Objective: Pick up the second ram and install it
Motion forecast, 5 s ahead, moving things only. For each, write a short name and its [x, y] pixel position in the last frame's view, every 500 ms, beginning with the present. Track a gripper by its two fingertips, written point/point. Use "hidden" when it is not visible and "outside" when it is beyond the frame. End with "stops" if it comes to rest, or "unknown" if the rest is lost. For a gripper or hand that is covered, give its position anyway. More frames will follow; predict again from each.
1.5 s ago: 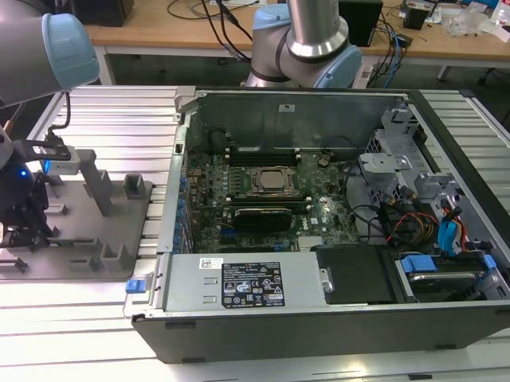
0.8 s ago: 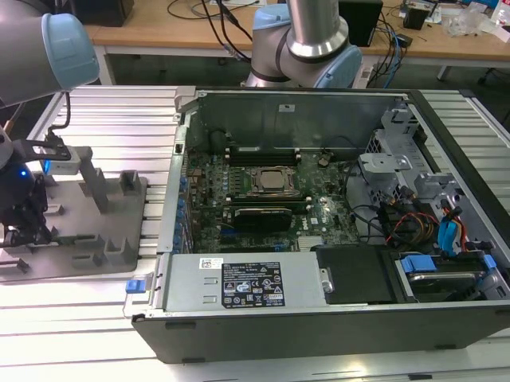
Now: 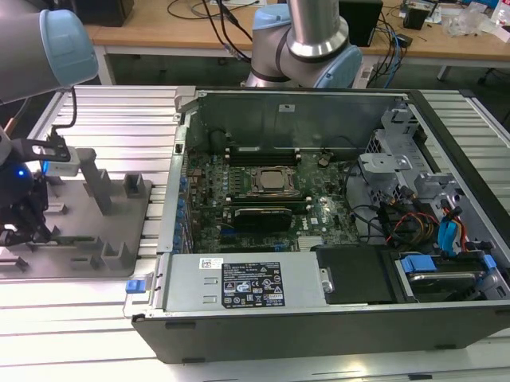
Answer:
green RAM stick: [49, 242] [46, 238] [43, 233] [38, 228] [31, 218] [24, 209] [19, 203] [14, 196] [8, 189] [3, 184] [1, 176]
gripper: [39, 256]/[39, 256] [39, 255]/[39, 255] [34, 250]/[34, 250] [28, 243]/[28, 243] [19, 233]/[19, 233] [11, 223]/[11, 223] [8, 220]/[8, 220] [2, 213]/[2, 213] outside outside outside

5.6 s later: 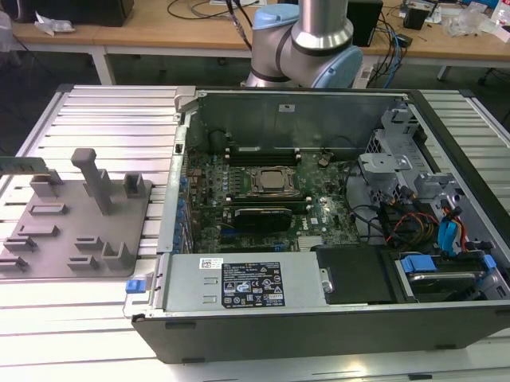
green RAM stick: [0, 166] [0, 155] [0, 150] [0, 150] [4, 150] [12, 150] [37, 150] [61, 150] [78, 150] [92, 150] [106, 150]
gripper: outside outside outside outside outside [0, 167]/[0, 167] [20, 167]/[20, 167] [45, 167]/[45, 167] [63, 166]/[63, 166] [76, 166]/[76, 166] [94, 165]/[94, 165]

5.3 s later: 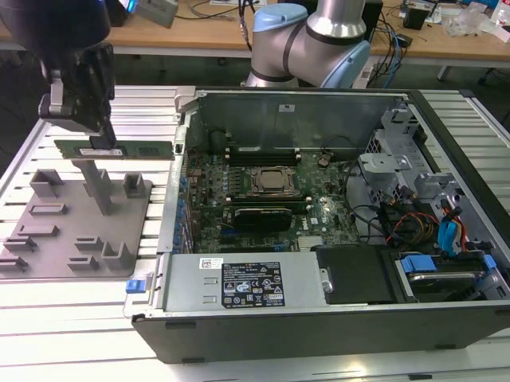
green RAM stick: [115, 150] [136, 150] [159, 150] [188, 150] [216, 151] [244, 152] [268, 153] [277, 157] [280, 163] [282, 168] [284, 172]
gripper: [103, 165]/[103, 165] [129, 165]/[129, 165] [148, 165]/[148, 165] [173, 164]/[173, 164] [210, 164]/[210, 164] [231, 165]/[231, 165] [256, 165]/[256, 165] [265, 168]/[265, 168] [269, 175]/[269, 175] [271, 179]/[271, 179] [272, 182]/[272, 182]

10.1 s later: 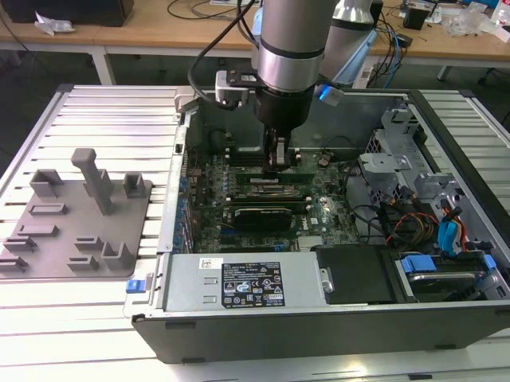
green RAM stick: [275, 179] [274, 180] [274, 180] [274, 181] [274, 183] [273, 185] [273, 186] [273, 187] stops
gripper: [265, 189]/[265, 189] [265, 190]/[265, 190] [265, 190]/[265, 190] [265, 190]/[265, 190] [265, 192]/[265, 192] [264, 194]/[264, 194] [264, 195]/[264, 195] [264, 196]/[264, 196] [262, 197]/[262, 197] stops

